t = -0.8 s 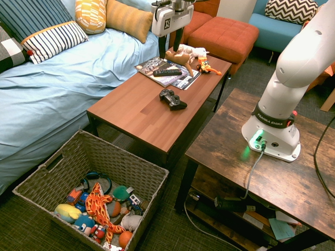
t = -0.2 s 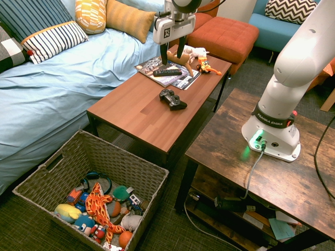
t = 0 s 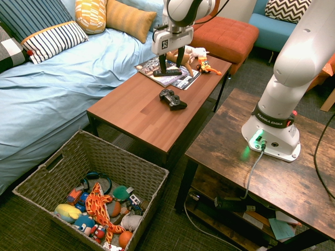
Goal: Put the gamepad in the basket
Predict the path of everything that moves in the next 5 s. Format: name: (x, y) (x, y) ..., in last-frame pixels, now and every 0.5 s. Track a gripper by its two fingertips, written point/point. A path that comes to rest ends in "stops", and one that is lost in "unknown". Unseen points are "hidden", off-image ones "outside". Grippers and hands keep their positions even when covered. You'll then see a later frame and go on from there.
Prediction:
black gamepad: (173, 100) (173, 100) (173, 100) (173, 100) (173, 100) (173, 100) (170, 93) (155, 84) (131, 82) (114, 113) (101, 152)
robot gripper: (164, 73)/(178, 67) (162, 87)/(177, 81) (164, 95)/(178, 88) (166, 101)/(180, 94) (166, 103)/(179, 97) (165, 102)/(177, 97) (161, 95)/(172, 90) (146, 87)/(157, 81) (121, 87)/(133, 79) (103, 119)/(115, 109) (91, 159)/(103, 148)

